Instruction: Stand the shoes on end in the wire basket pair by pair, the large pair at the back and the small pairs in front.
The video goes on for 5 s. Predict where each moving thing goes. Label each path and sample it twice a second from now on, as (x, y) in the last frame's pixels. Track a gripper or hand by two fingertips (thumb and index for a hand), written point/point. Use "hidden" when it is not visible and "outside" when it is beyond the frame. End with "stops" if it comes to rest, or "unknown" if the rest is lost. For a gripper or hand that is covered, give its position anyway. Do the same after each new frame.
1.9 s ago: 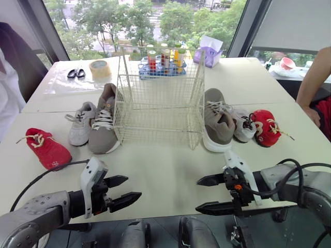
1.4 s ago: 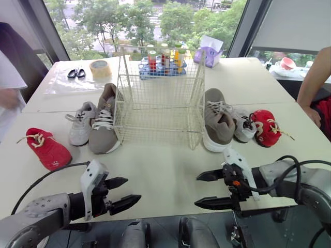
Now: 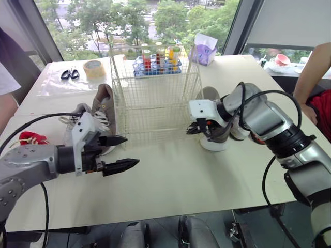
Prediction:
large grey sneaker: (214, 119) (214, 119) (213, 119) (213, 119) (215, 120) (213, 119) (213, 120) (226, 100) (266, 37) (170, 24) (149, 54)
left gripper: (128, 139)/(140, 160) (132, 141)/(143, 162) (134, 141)/(146, 162) (137, 142)/(148, 162) (146, 146)/(158, 165) (154, 165)/(167, 183) (154, 162)/(169, 180) (152, 156)/(166, 173) (146, 136)/(156, 149) (83, 34)/(89, 34) (90, 52)/(100, 54)
right gripper: (186, 129)/(186, 133) (183, 127)/(183, 131) (184, 130)/(184, 137) (189, 115)/(186, 129) (220, 68)/(203, 85) (232, 116)/(216, 118) (222, 119)/(210, 121) (231, 104)/(224, 107) (266, 53)/(259, 62) (212, 6)/(203, 14) (188, 37)/(183, 52)

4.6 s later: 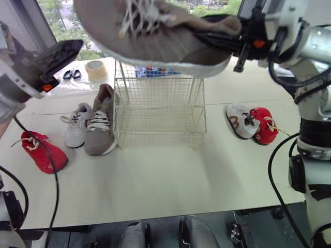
large grey sneaker: (157, 34) (146, 59) (145, 61) (149, 42) (152, 23) (155, 23) (155, 22) (185, 15) (189, 30) (185, 51) (182, 64)
left gripper: (78, 41)/(84, 41) (93, 55)/(104, 57) (99, 60)/(111, 63) (102, 51)/(116, 51) (105, 41)/(121, 40) (110, 43)/(125, 42) (117, 48)/(133, 50) (125, 84)/(144, 88) (125, 94)/(145, 97) (123, 95)/(143, 98) (95, 85)/(117, 86)
right gripper: (200, 18)/(192, 33) (185, 41)/(180, 57) (185, 37)/(182, 61) (192, 21)/(184, 36) (198, 6)/(186, 11) (199, 1)/(189, 1) (196, 0)/(188, 0) (216, 0)/(210, 0) (218, 8)/(210, 15) (214, 19)/(203, 34) (219, 21)/(209, 45)

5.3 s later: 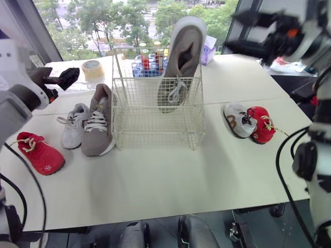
large grey sneaker: (182, 65) (190, 65) (186, 64) (188, 61) (192, 62) (195, 63) (195, 64) (193, 64) (192, 65) (194, 67) (189, 67)
large grey sneaker: (99, 121) (105, 118) (103, 118) (79, 42) (121, 21) (148, 15) (151, 32) (147, 49) (146, 61) (149, 63) (143, 64)
small white sneaker with dark laces: (240, 120) (246, 123) (243, 122) (245, 121) (249, 123) (251, 125) (251, 124) (249, 123) (248, 123) (248, 125) (243, 123)
small white sneaker with light laces: (75, 126) (82, 122) (80, 122) (79, 123) (83, 122) (85, 121) (85, 121) (85, 121) (85, 122) (88, 122) (85, 124)
white wire basket: (158, 100) (165, 100) (162, 100) (162, 99) (167, 99) (170, 99) (170, 98) (168, 99) (167, 99) (170, 101) (165, 101)
left gripper: (53, 68)/(80, 68) (98, 89)/(104, 92) (108, 99)/(111, 101) (65, 26)/(71, 24) (111, 10)/(118, 9) (140, 0)/(147, 0) (140, 11)/(152, 12) (126, 32)/(149, 38) (114, 57)/(138, 71) (147, 122)/(161, 141) (167, 145)/(181, 167)
right gripper: (232, 16)/(224, 44) (175, 106)/(174, 138) (176, 97)/(170, 128) (185, 91)/(176, 120) (191, 86)/(180, 113) (195, 83)/(183, 109) (194, 83)/(182, 108) (193, 83)/(181, 107) (211, 82)/(198, 100) (273, 94)/(252, 99) (276, 125)/(253, 127)

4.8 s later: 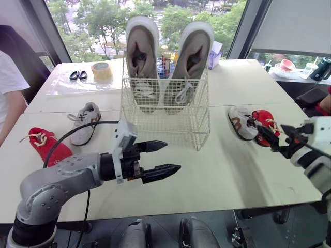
small white sneaker with dark laces: (243, 123) (244, 123) (244, 123) (246, 122) (248, 104) hidden (194, 0) (165, 19) (146, 25) (145, 14) (147, 11)
left gripper: (168, 144)/(182, 166) (166, 146)/(180, 168) (163, 148)/(178, 169) (161, 149)/(176, 171) (153, 144)/(167, 164) (125, 95)/(135, 104) (94, 26)/(105, 27) (97, 0)/(109, 0) (103, 0)/(115, 0) (97, 0)/(110, 0) (103, 2)/(115, 1)
right gripper: (281, 125)/(257, 126) (269, 127)/(246, 129) (257, 129)/(235, 132) (250, 127)/(235, 129) (249, 114)/(239, 117) (275, 42)/(266, 44) (236, 5)/(225, 10) (191, 23)/(177, 51) (194, 25)/(179, 55) (208, 11)/(193, 25) (220, 0)/(204, 0)
human hand on the right: (321, 106)/(329, 114) (319, 108)/(328, 116) (318, 109)/(326, 117) (312, 110)/(322, 118) (307, 109)/(320, 117) (308, 108)/(319, 116) outside outside outside outside (307, 107)/(322, 116)

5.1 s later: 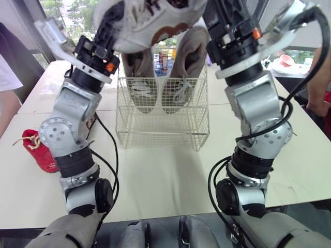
large grey sneaker: (187, 64) (187, 64) (187, 64) (186, 64) (185, 65) (187, 64) (189, 62) (193, 62) (194, 63) (194, 63) (191, 63)
large grey sneaker: (140, 62) (140, 62) (140, 62) (139, 62) (138, 63) (140, 61) (140, 59) (145, 59) (146, 59) (145, 59) (143, 61)
small white sneaker with dark laces: (150, 17) (147, 14) (147, 14) (151, 20) (154, 25) (123, 90) (209, 30) (213, 61) (201, 88) (194, 97) (193, 97)
left gripper: (113, 4)/(124, 2) (108, 1)/(119, 0) (112, 0)/(124, 0) (116, 26)/(133, 25) (120, 53)/(142, 51) (127, 118)/(148, 125) (123, 102)/(138, 111) (126, 106)/(142, 116) (127, 108)/(143, 118) (115, 107)/(132, 117) (50, 87)/(73, 91)
right gripper: (220, 0)/(204, 0) (212, 0)/(197, 0) (197, 0)/(184, 0) (191, 0)/(180, 1) (186, 0)/(177, 2) (129, 56)/(130, 87) (233, 0)/(228, 7) (225, 32)/(216, 51) (208, 64)/(206, 81) (220, 41)/(214, 67) (188, 101)/(190, 135)

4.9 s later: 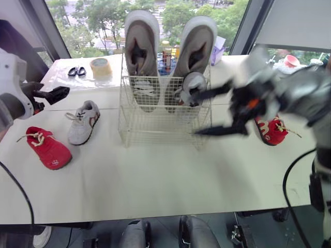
large grey sneaker: (190, 64) (194, 63) (194, 64) (194, 65) stops
large grey sneaker: (143, 61) (146, 59) (147, 60) (148, 61) (149, 63) (153, 65) (150, 65) stops
small white sneaker with light laces: (84, 122) (85, 122) (98, 100) (112, 78) (126, 56) (140, 72) (148, 84) (162, 64) (159, 84) (155, 96) (155, 96)
left gripper: (44, 85)/(70, 88) (72, 98)/(85, 102) (87, 80)/(98, 83) (101, 62)/(110, 63) (115, 43)/(122, 43) (131, 62)/(140, 63) (142, 75)/(151, 76) (152, 60)/(164, 62) (154, 75)/(163, 74) (136, 80)/(163, 96) (118, 100)/(143, 112)
right gripper: (189, 98)/(192, 133) (180, 115)/(183, 146) (183, 111)/(181, 138) (185, 108)/(179, 130) (188, 104)/(177, 122) (189, 104)/(176, 120) (186, 105)/(174, 122) (186, 106)/(174, 122) (188, 107)/(176, 124) (189, 106)/(177, 122) (214, 110)/(194, 121)

